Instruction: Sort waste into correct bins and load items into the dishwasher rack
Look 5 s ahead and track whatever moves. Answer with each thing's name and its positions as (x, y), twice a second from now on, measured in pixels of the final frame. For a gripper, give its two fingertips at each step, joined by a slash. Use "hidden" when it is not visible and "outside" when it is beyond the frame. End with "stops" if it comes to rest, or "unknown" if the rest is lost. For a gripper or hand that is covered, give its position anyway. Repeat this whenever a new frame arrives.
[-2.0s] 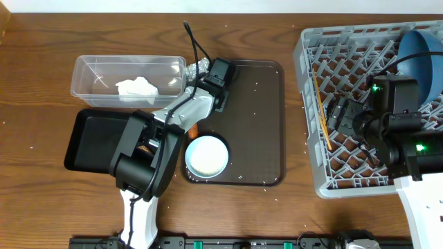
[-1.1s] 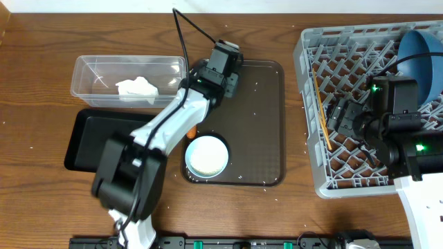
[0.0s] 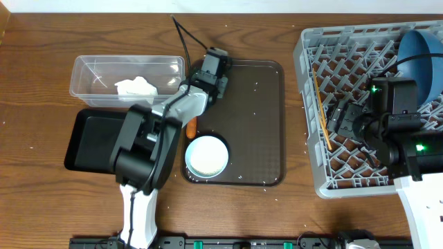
robot's left gripper: (211, 75)/(211, 75) (190, 66)/(191, 66) (147, 59)/(161, 52) (140, 57)/(144, 55) (167, 105)/(181, 104) (185, 119)/(200, 121) (187, 124)/(201, 127) (194, 126)/(204, 128) (197, 111)/(207, 112) (187, 107)/(202, 109) (189, 119)/(204, 123)

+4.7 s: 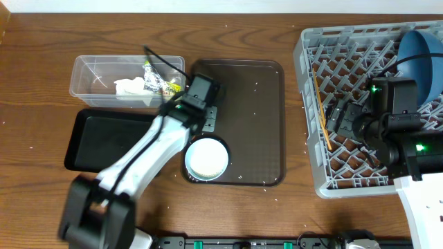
orange carrot: hidden hidden hidden (199, 119) (202, 119) (202, 118) (199, 117) (189, 116) (161, 120) (142, 127) hidden
robot's left gripper: (189, 112)/(206, 115) (188, 120)/(204, 123) (200, 123)/(211, 125) (203, 108)/(215, 110) (182, 102)/(199, 103) (193, 118)/(209, 119) (197, 122)/(205, 123) (193, 108)/(201, 108) (143, 121)/(150, 117) (131, 142)/(144, 127) (179, 137)/(200, 137)

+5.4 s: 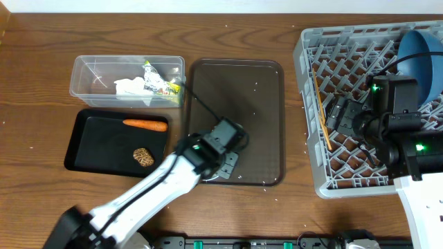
small light blue bowl: (206, 159) (204, 154) (203, 150) (200, 151) hidden (122, 130) (112, 132) (112, 132) (111, 130) (117, 127) (163, 112)
white rice: hidden hidden hidden (201, 154) hidden (121, 148) (112, 155) (109, 153) stops
robot's left gripper: (214, 154)/(227, 160) (222, 158)/(224, 159) (219, 159)/(221, 160) (215, 152)/(215, 152) (161, 122)/(162, 122) (131, 120)/(132, 119) (118, 126)/(118, 126) (120, 126)/(121, 126) (120, 124)/(120, 124) (122, 122)/(122, 122) (153, 113)/(153, 114)

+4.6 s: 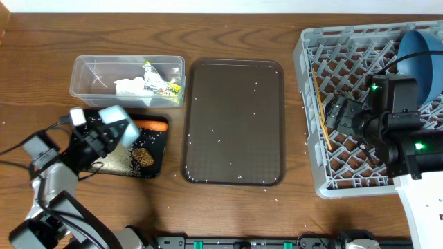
small light blue bowl: (119, 126) (173, 109) (228, 92) (282, 75) (303, 77) (311, 77) (326, 91) (332, 100) (325, 100) (319, 100) (319, 100)
robot's left gripper: (128, 120)/(129, 120) (149, 112)/(149, 112) (212, 85)/(212, 86) (299, 72)/(299, 72) (327, 72)/(327, 72) (317, 68)/(317, 68) (343, 94)/(344, 94) (345, 96)/(345, 97) (312, 86)/(329, 88) (283, 73)/(299, 73) (222, 76)/(247, 72)
robot's right gripper: (328, 107)/(361, 119) (328, 108)/(361, 119) (348, 89)/(380, 103) (404, 103)/(430, 131) (395, 101)/(424, 126) (390, 101)/(418, 125) (389, 103)/(417, 126) (386, 107)/(415, 131) (385, 108)/(413, 132) (385, 109)/(413, 133) (350, 93)/(378, 104)

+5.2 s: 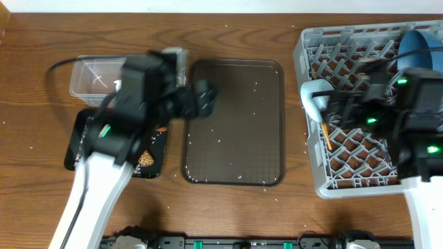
robot's left gripper: (177, 92)/(212, 91) (115, 118)/(159, 114) (115, 118)/(159, 114) (114, 118)/(158, 114) (113, 118)/(157, 114) (113, 118)/(157, 114) (113, 118)/(157, 113) (103, 108)/(148, 100) (116, 128)/(158, 132) (128, 141)/(165, 144) (132, 140)/(168, 143)
robot's right gripper: (307, 97)/(338, 95) (244, 130)/(274, 108) (255, 136)/(286, 114) (319, 133)/(367, 116) (305, 148)/(343, 137) (301, 150)/(338, 139) stops

